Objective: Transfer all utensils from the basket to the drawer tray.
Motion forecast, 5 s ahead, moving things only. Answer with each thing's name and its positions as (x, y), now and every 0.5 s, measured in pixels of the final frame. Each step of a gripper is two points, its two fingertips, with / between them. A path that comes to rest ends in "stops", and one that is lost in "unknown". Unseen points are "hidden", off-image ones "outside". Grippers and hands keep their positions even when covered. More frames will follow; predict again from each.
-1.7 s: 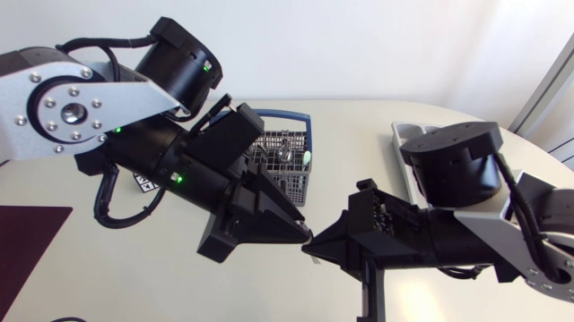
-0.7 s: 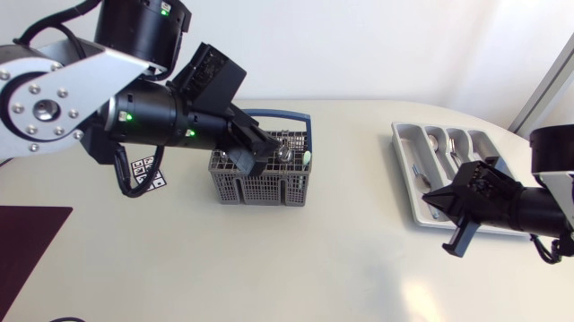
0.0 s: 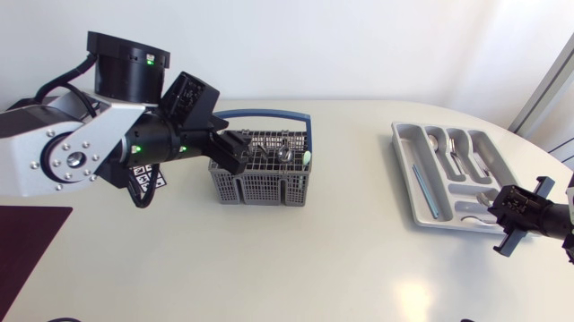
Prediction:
metal spoon: (257, 154) (257, 154) (257, 154) (257, 154) (257, 154) (257, 154) (257, 154) (256, 147) (252, 131) (277, 148) (318, 176)
robot's left gripper: (229, 122)/(253, 139) (212, 123)/(236, 139) (221, 134)/(244, 149) (246, 129)/(256, 158) (256, 142)/(250, 171) (270, 132)/(263, 153) (265, 144)/(263, 148) (261, 138)/(261, 138) (245, 105)/(245, 106) (260, 117)/(260, 118) (306, 155)/(307, 155)
robot's right gripper: (487, 213)/(487, 213) (492, 220)/(510, 197) (448, 214)/(471, 183) (412, 217)/(433, 182) (403, 222)/(422, 189) (399, 216)/(417, 185) (405, 217)/(423, 186) (406, 212)/(425, 181) (406, 213)/(426, 177) (388, 213)/(413, 173) (357, 209)/(386, 171)

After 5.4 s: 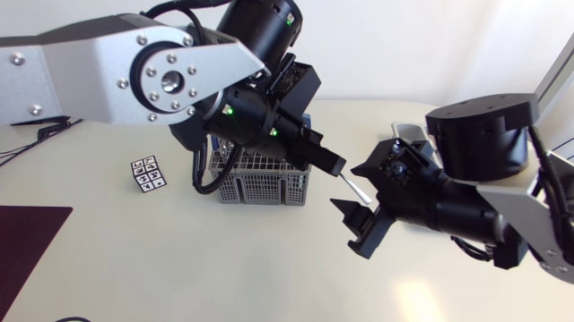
metal spoon: (348, 182) (343, 182) (337, 182) (397, 192) (455, 207) (479, 216) (484, 216) stops
robot's left gripper: (321, 155)/(322, 155) (322, 157)/(323, 157) (300, 128)/(327, 136) (268, 67)/(312, 59) (267, 79)/(309, 73) (264, 100)/(304, 98) (252, 117)/(290, 118) (244, 133)/(278, 143) (284, 137)/(318, 151) (301, 141)/(334, 155) (307, 154)/(317, 159)
robot's right gripper: (331, 204)/(353, 173) (332, 176)/(337, 171) (329, 183)/(329, 183) (386, 195)/(386, 195) (455, 211)/(455, 211) (470, 220)/(470, 220) (484, 221)/(485, 210) (455, 187)/(463, 166) (410, 193)/(420, 173) (390, 198)/(400, 177) (386, 199)/(396, 178)

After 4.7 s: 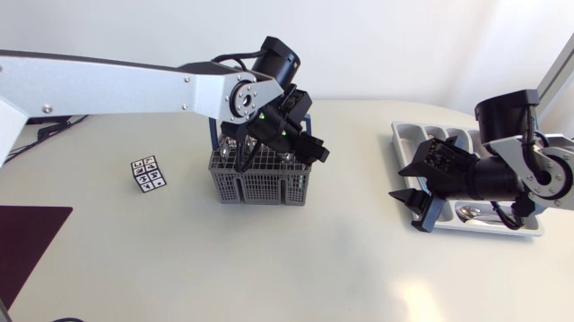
light green plastic spoon: (305, 167) (305, 167) (306, 154) (307, 142) (309, 129) (319, 142) (328, 155) (349, 171) (399, 186) (490, 198) (491, 211)
robot's left gripper: (302, 149)/(321, 158) (309, 158)/(313, 159) (314, 154)/(314, 154) (313, 111)/(313, 111) (308, 105)/(308, 105) (325, 127)/(325, 127) (325, 133)/(325, 133) (311, 101)/(343, 107) (268, 90)/(304, 106) (267, 113)/(300, 138) (263, 120)/(295, 146)
robot's right gripper: (389, 197)/(399, 176) (386, 199)/(396, 178) (385, 204)/(394, 182) (378, 199)/(389, 177) (352, 158)/(367, 135) (314, 168)/(327, 144) (314, 164)/(316, 159) (315, 170)/(317, 167) (399, 195)/(400, 192) (481, 204)/(482, 203) (504, 216)/(506, 212)

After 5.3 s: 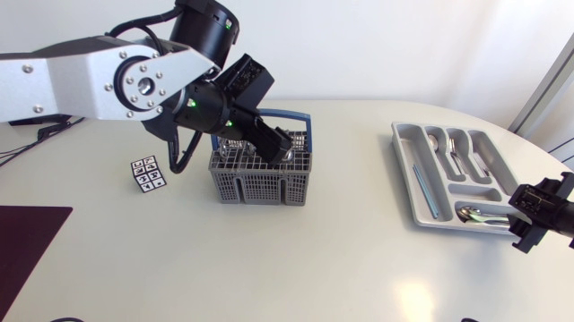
metal spoon: (284, 159) (284, 159) (284, 159) (284, 159) (284, 159) (284, 158) (287, 142) (319, 120) (429, 163) (492, 208) (490, 218)
robot's left gripper: (263, 120)/(294, 147) (260, 126)/(290, 154) (254, 137)/(283, 165) (244, 144)/(270, 172) (245, 149)/(269, 176) (244, 149)/(268, 177) (244, 149)/(268, 177) (249, 156)/(272, 185) (269, 139)/(297, 161) (275, 144)/(303, 163) (278, 149)/(307, 165)
robot's right gripper: (506, 219)/(522, 197) (479, 209)/(503, 179) (375, 181)/(398, 155) (303, 154)/(323, 145) (281, 155)/(290, 152) (278, 158)/(279, 157) (280, 142)/(280, 142) (317, 99)/(317, 99) (438, 170)/(438, 170) (510, 196)/(510, 196) (492, 221)/(512, 215)

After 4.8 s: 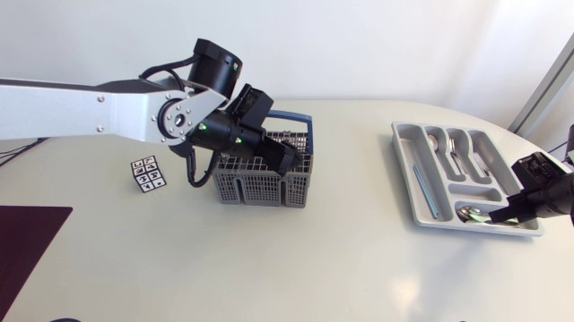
metal spoon: hidden (288, 163) (288, 163) (288, 163) (288, 156) (287, 140) (286, 124) (294, 144) (303, 158) (306, 159) (363, 172)
robot's left gripper: (277, 145)/(306, 162) (275, 146)/(300, 157) (279, 152)/(296, 159) (294, 155)/(298, 156) (294, 152)/(295, 152) (291, 130)/(292, 130) (286, 95)/(286, 95) (292, 118)/(293, 118) (305, 132)/(306, 132) (298, 126)/(312, 124) (231, 76)/(256, 69)
robot's right gripper: (508, 212)/(510, 211) (488, 212)/(525, 201) (467, 207)/(506, 193) (442, 213)/(478, 195) (374, 218)/(401, 189) (332, 224)/(354, 193) (323, 208)/(346, 175) (300, 167)/(324, 134) (294, 161)/(304, 145) (298, 163)/(298, 163) (356, 179)/(356, 179)

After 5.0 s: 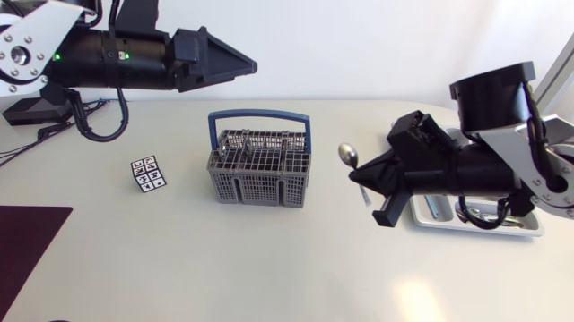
metal spoon: (354, 172) (468, 179) (501, 206) (491, 216) stops
robot's left gripper: (235, 74)/(260, 65) (212, 111)/(241, 123) (204, 124)/(233, 139) (188, 132)/(216, 148) (184, 141)/(212, 157) (186, 143)/(214, 161) (193, 149)/(219, 170) (196, 150)/(220, 171) (199, 157)/(223, 177) (204, 158)/(227, 180) (213, 164)/(235, 186)
robot's right gripper: (349, 178)/(349, 178) (469, 181)/(469, 181) (499, 212)/(499, 211) (495, 222)/(520, 197) (445, 211)/(474, 179) (327, 173)/(355, 146) (270, 158)/(299, 139) (245, 151)/(268, 140) (235, 149)/(246, 144) (240, 151)/(241, 151) (244, 129)/(244, 129)

